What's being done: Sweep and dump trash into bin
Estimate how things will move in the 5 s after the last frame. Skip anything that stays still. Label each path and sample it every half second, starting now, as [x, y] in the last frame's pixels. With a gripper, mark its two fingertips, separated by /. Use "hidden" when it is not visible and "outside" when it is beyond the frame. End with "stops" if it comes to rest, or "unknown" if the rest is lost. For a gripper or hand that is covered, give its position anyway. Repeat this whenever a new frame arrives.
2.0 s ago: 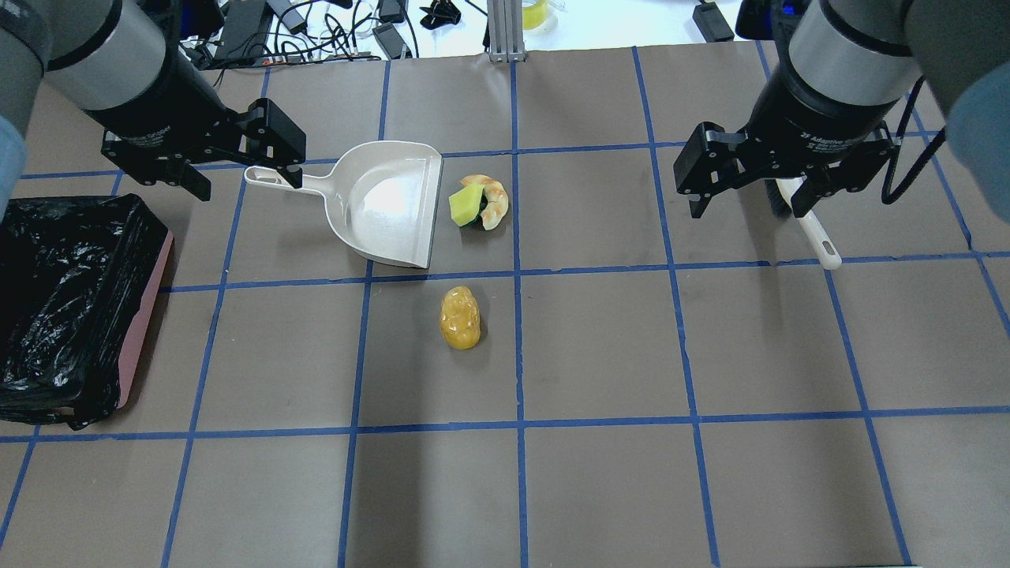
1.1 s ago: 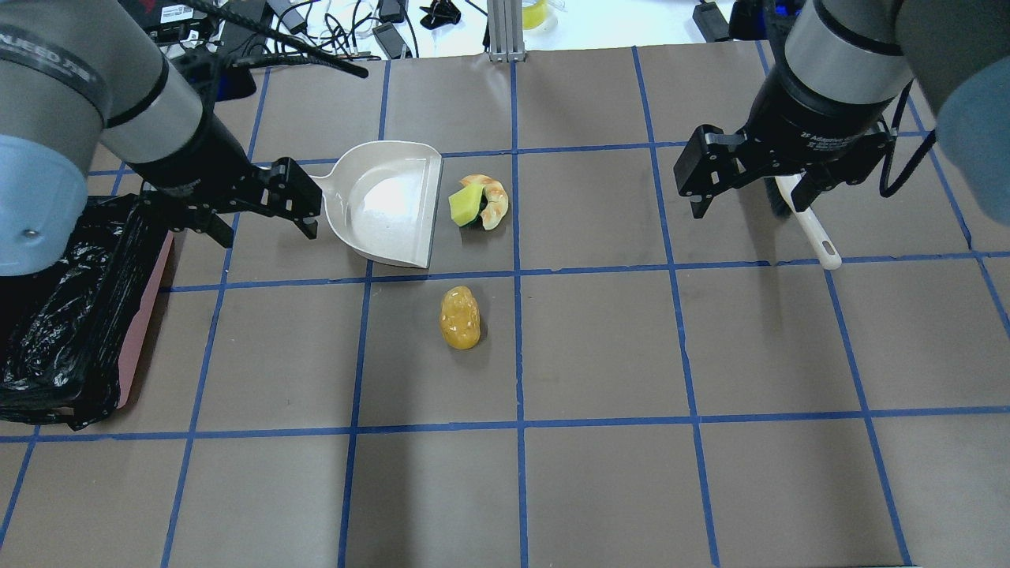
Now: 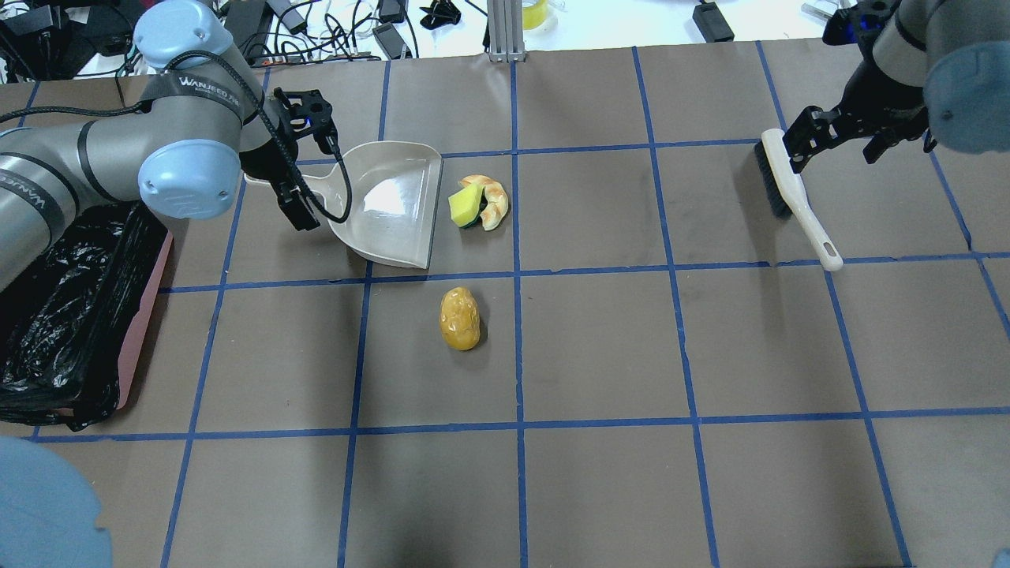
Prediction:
white hand brush with black bristles: [794, 191] [794, 191] [794, 191] [794, 191] [794, 191] [789, 189] [749, 177] [642, 183] [580, 193] [520, 204] [466, 212]
robot's left gripper: [296, 181]/[314, 227] [293, 167]/[285, 216] [294, 165]/[287, 212] [296, 171]/[291, 216] [296, 185]/[294, 203] [295, 183]/[293, 199] [287, 181]/[285, 198] stops
robot's right gripper: [794, 169]/[862, 160] [784, 218]/[845, 208] [795, 237]/[853, 226] [793, 252]/[842, 244] [802, 254]/[830, 249] [807, 253]/[824, 250] [755, 239]/[773, 238] [646, 248]/[663, 247] [566, 270]/[583, 268] [515, 278]/[531, 276] [465, 282]/[481, 283]

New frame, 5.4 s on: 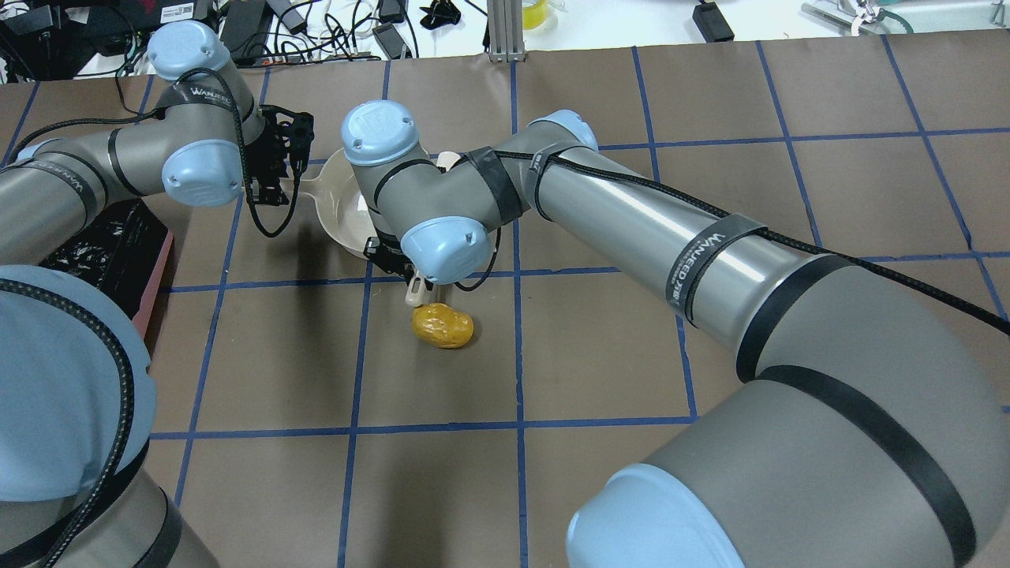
white dustpan: [366, 199] [366, 199] [355, 225] [342, 256] [341, 288] [342, 320] [342, 340] [342, 338] [342, 338] [341, 337] [336, 327]
white hand brush with black bristles: [429, 218] [384, 215] [427, 191] [482, 164] [490, 219] [492, 283] [486, 325] [443, 328] [382, 324] [383, 319] [401, 302]
yellow-green sponge: hidden hidden hidden [335, 230] [335, 259] [335, 291] [335, 310] [331, 310] hidden hidden hidden
curved croissant: hidden hidden hidden [353, 238] [353, 266] [353, 297] [354, 316] [346, 318] hidden hidden hidden
yellow-orange potato: [442, 325] [442, 325] [442, 325] [442, 325] [442, 325] [442, 325] [442, 325] hidden hidden hidden [324, 357]
robot's left gripper: [286, 188]/[284, 204] [286, 188]/[284, 204] [284, 188]/[281, 205] [260, 233]/[255, 251] [238, 302]/[233, 322] [249, 327]/[245, 347] [254, 327]/[250, 347] [254, 325]/[251, 345] [254, 324]/[250, 344] [253, 322]/[250, 342] [249, 314]/[246, 334]
robot's right gripper: [414, 284]/[430, 286] [360, 280]/[376, 283] [394, 269]/[410, 272] [477, 239]/[495, 241] [503, 304]/[523, 306] [480, 377]/[499, 380] [465, 393]/[482, 396] [434, 396]/[451, 399] [347, 391]/[364, 396] [335, 386]/[352, 391] [371, 375]/[388, 379]

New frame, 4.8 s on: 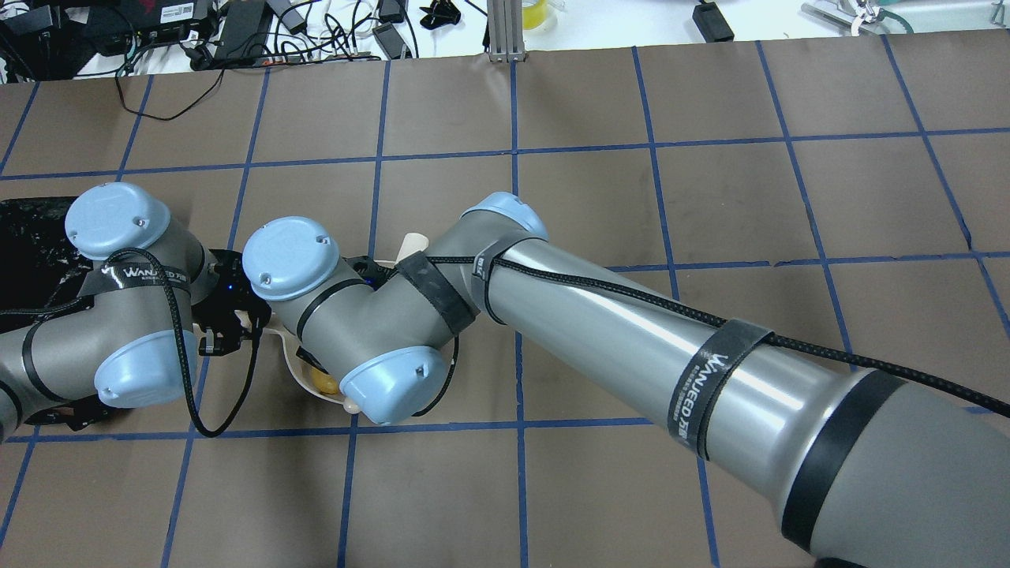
white dustpan: [341, 336] [317, 308] [221, 248] [63, 265] [30, 260] [10, 252] [5, 228] [55, 186] [146, 142] [282, 136] [339, 166]
white hand brush with black bristles: [383, 316] [437, 271] [562, 163] [721, 131] [760, 144] [786, 162] [799, 174] [801, 181] [799, 188] [797, 191] [801, 196]
yellow-green sponge: hidden [306, 275] [208, 218] [43, 234] [53, 254] [81, 275] [96, 267] hidden hidden hidden hidden
curved croissant: hidden [309, 293] [221, 232] [63, 248] [58, 266] [70, 285] [80, 288] [87, 303] stops
yellow-orange potato: [324, 371] [310, 334] [213, 285] [35, 306] hidden hidden hidden hidden hidden hidden hidden
robot's left gripper: [252, 318]/[248, 339] [232, 295]/[229, 315] [117, 251]/[113, 273] outside outside outside outside outside [25, 93]/[19, 114] [194, 132]/[193, 150] [266, 170]/[265, 186]
robot's right gripper: [356, 383]/[373, 387] [410, 340]/[428, 344] [556, 246]/[576, 248] [726, 195]/[745, 195] [798, 199]/[816, 198] [806, 220]/[824, 219] [809, 232]/[827, 231] [817, 238]/[835, 237] [813, 249]/[831, 247] [811, 253]/[829, 251] [802, 251]/[846, 246]

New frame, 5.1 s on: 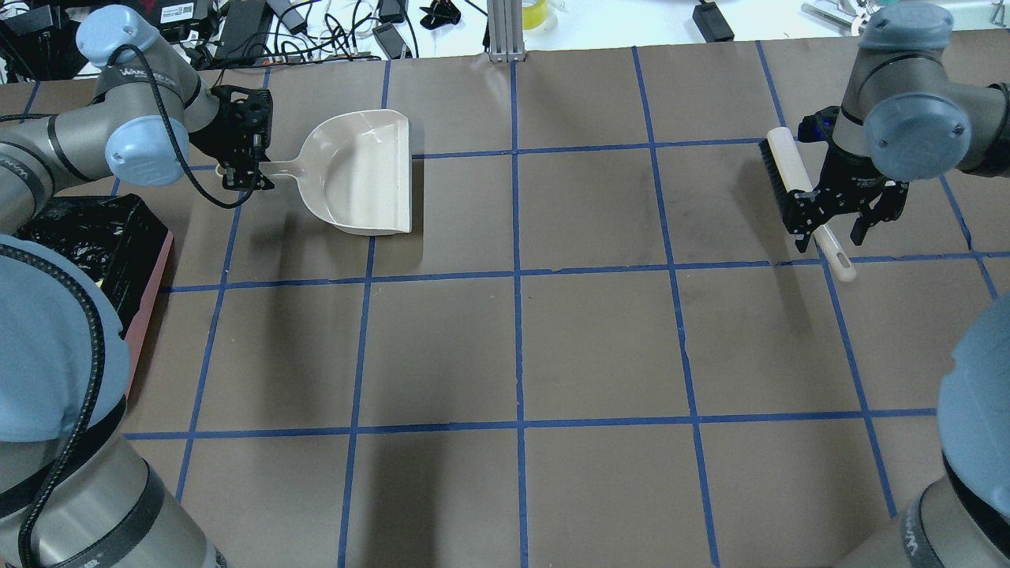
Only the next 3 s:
white dustpan: [347, 170] [358, 190] [358, 199] stops
robot's left gripper: [271, 173]/[270, 189] [284, 187]/[282, 203] [280, 194]/[278, 210] [277, 175]/[274, 208] [291, 155]/[306, 194] [274, 202]/[319, 237] [236, 216]/[313, 224]
robot's right gripper: [801, 250]/[850, 245] [805, 244]/[861, 238] [810, 186]/[877, 181] [765, 120]/[839, 120] [704, 136]/[784, 134] [697, 136]/[780, 134] [695, 144]/[777, 142]

